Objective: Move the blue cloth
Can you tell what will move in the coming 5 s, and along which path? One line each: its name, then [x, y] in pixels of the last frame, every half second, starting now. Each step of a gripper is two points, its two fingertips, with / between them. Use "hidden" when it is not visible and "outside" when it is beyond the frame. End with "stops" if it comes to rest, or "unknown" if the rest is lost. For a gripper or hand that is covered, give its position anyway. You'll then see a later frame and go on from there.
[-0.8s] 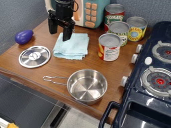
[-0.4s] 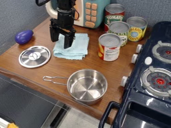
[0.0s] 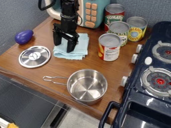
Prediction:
light blue cloth: [71, 46] [64, 55] [56, 63] [55, 60] [57, 50] [60, 44] [59, 48] [56, 54] [53, 57] [50, 60] [56, 50]
round steel lid: [35, 57] [31, 57] [27, 57] [24, 57] [22, 56] [22, 56] [22, 56] [22, 56] [22, 56] [21, 55] [20, 55]
black robot gripper: [58, 45]/[70, 52] [49, 54]/[62, 61] [41, 62]/[54, 70] [40, 59]/[53, 67] [44, 48]/[56, 55] [46, 44]/[59, 50] [45, 49]/[57, 56] [41, 55]/[53, 62] [38, 57]/[51, 64] [36, 59]/[49, 66] [42, 50]/[55, 56]

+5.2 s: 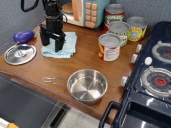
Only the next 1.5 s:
light blue cloth: [60, 45] [59, 46] [60, 49] [60, 49]
black robot gripper: [46, 45]/[58, 52] [45, 45]/[58, 51] [43, 40]/[57, 47] [41, 35]/[56, 42]

